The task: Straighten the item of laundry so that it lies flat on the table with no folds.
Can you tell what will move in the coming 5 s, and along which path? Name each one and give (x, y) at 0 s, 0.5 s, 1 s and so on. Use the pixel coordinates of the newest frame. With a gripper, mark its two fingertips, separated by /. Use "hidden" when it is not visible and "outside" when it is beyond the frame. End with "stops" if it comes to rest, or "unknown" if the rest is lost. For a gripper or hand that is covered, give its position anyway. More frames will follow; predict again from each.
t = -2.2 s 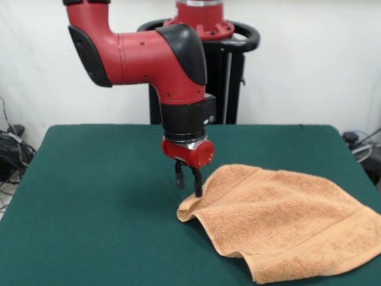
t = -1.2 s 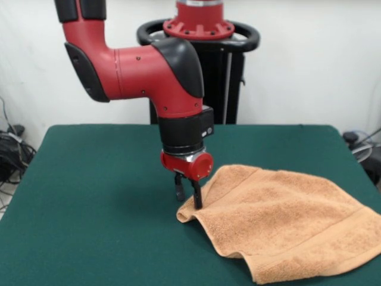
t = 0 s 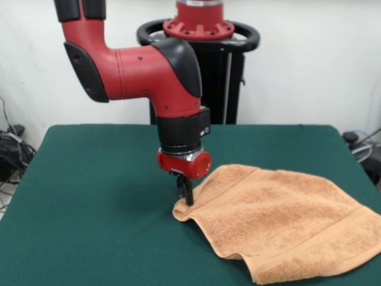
orange towel: (281, 219) (281, 219) (281, 219) (281, 219) (279, 219) (262, 214) (226, 206) (194, 200) (171, 199) (165, 199) (164, 199)
gripper: (188, 203)/(188, 202) (188, 202)/(188, 202) (189, 199)/(189, 199) (190, 197)/(190, 197) (189, 196)/(188, 196) (173, 193)/(173, 193) (134, 188)/(134, 188) (102, 191)/(101, 191) (80, 197)/(80, 197) (84, 193)/(75, 198) (82, 193)/(64, 203)

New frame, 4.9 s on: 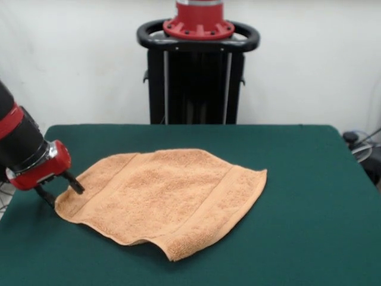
gripper: (83, 192)/(65, 202) (78, 198)/(58, 208) (97, 180)/(75, 190) (140, 194)/(117, 202) (190, 258)/(165, 262) (206, 264)/(182, 266) (203, 261)/(179, 263) (182, 257)/(179, 257) (177, 256)/(177, 256) (210, 258)/(210, 258) (258, 253)/(238, 254)

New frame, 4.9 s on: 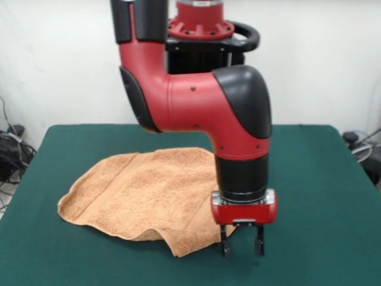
orange towel: (165, 197) (165, 197) (163, 196) (161, 194) (161, 194) stops
gripper: (261, 253)/(237, 254) (236, 253)/(236, 253) (217, 241)/(215, 241) (225, 235)/(202, 234) (224, 235)/(201, 234) (211, 233)/(188, 232) (192, 226)/(169, 224) (186, 227)/(163, 225) (187, 232)/(164, 230) (182, 239)/(160, 237) (177, 241)/(162, 239)

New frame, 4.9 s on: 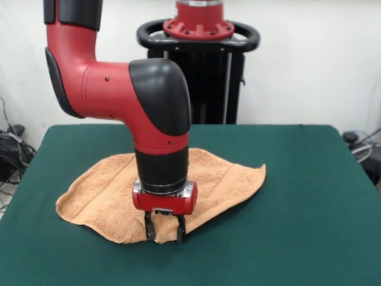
orange towel: (158, 192) (158, 192) (158, 193) (166, 195) (180, 196) (188, 197) (199, 201) (219, 208) (239, 214) (246, 215) (245, 216)
gripper: (181, 241)/(159, 239) (169, 240)/(169, 240) (176, 240)/(176, 240) (222, 242)/(222, 242) (256, 238)/(256, 238) (262, 235)/(262, 235) (282, 238)/(282, 238) (318, 236)/(318, 236) (344, 232)/(344, 232) (344, 240)/(344, 240) (339, 241)/(339, 241)

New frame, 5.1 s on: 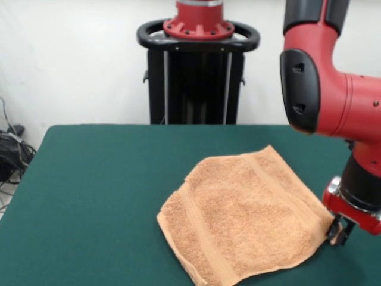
gripper: (339, 241)/(339, 241) (358, 253)/(333, 239) (353, 257)/(327, 242) (319, 240)/(296, 225) (274, 232)/(254, 218) (254, 231)/(236, 217) (252, 229)/(233, 216) (261, 225)/(242, 214) (261, 220)/(243, 209) (268, 221)/(250, 210) (270, 223)/(251, 212)

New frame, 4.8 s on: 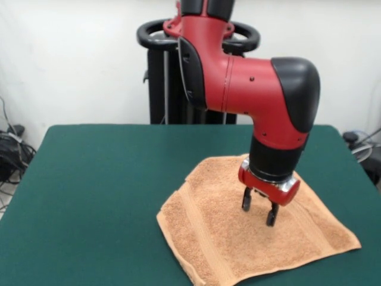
orange towel: (249, 217) (249, 218) (258, 222) (264, 224) (264, 224) (264, 224) (264, 224) (265, 224) (267, 225) (269, 226) (290, 234)
gripper: (269, 222)/(250, 211) (273, 224)/(254, 213) (284, 228)/(264, 217) (321, 231)/(299, 221) (358, 229)/(335, 219) (355, 240)/(332, 230) (356, 244)/(333, 233) (345, 241)/(345, 241) (346, 242)/(346, 242) (350, 246)/(350, 246) (376, 263)/(376, 263)

